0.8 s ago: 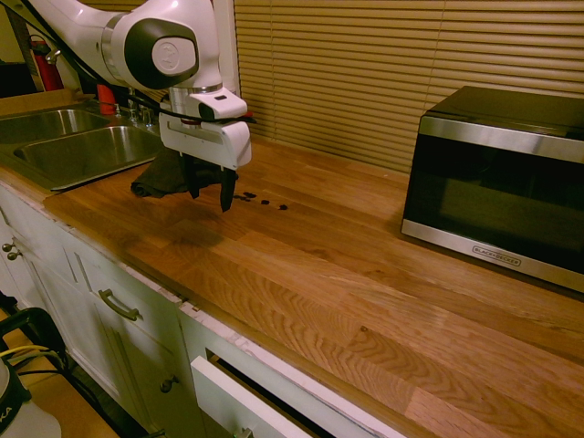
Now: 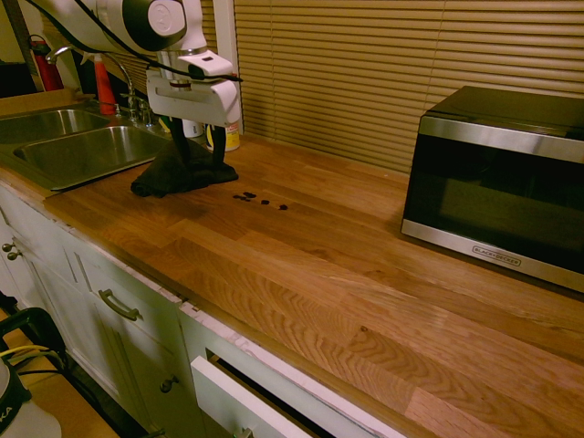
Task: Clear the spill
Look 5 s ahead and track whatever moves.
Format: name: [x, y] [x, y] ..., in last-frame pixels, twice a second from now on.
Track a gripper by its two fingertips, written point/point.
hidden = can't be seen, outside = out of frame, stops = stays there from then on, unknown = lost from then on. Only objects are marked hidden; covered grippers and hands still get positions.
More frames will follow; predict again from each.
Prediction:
dark cloth: [183, 169] [183, 169] [183, 169] [183, 169] [183, 169] [186, 170] [189, 171] [209, 177] [232, 183] [256, 190] [294, 203]
gripper: [224, 168]/[195, 161] [194, 149]/[168, 142] [181, 140]/[158, 132] [184, 148]/[164, 143] [196, 165]/[177, 160] [197, 169]/[181, 166] [198, 171]/[191, 169] [219, 174]/[215, 173] [241, 180]/[237, 179] [269, 189]/[265, 187] [304, 200]/[300, 199]

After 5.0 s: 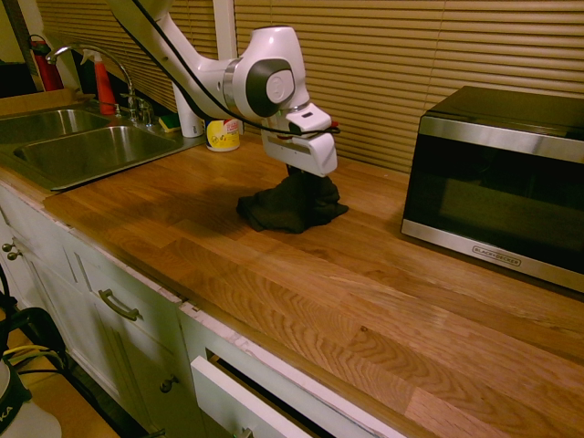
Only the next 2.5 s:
dark cloth: [294, 203] [304, 209] [266, 193] [234, 184] [202, 175] [181, 169]
gripper: [304, 200]/[300, 199] [316, 205]/[312, 203] [267, 184]/[262, 183] [213, 174]/[210, 173] [187, 164]/[183, 164] [183, 165]/[179, 165]

